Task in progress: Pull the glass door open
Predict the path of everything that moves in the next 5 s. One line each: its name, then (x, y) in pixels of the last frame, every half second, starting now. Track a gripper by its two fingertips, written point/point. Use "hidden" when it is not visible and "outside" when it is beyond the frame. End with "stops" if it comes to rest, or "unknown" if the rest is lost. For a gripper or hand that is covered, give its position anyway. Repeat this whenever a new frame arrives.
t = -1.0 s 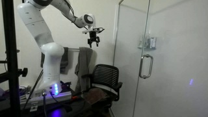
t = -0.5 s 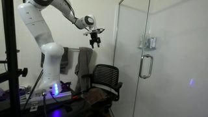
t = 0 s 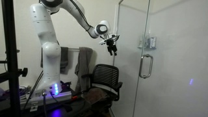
glass door with metal handle: (174, 60) (174, 60) (174, 60) (174, 60) (174, 60) (174, 60) (174, 60) (174, 60) (172, 60) (169, 59) (166, 59)
gripper: (116, 56)/(112, 56) (119, 56)/(116, 56) (135, 55)/(134, 54) (140, 54)/(138, 54) (146, 56)/(142, 57) (146, 57)/(142, 57) (143, 61)/(141, 61) (144, 61)/(143, 60) (141, 60)/(140, 60) (134, 60)/(134, 60) (129, 60)/(129, 60)

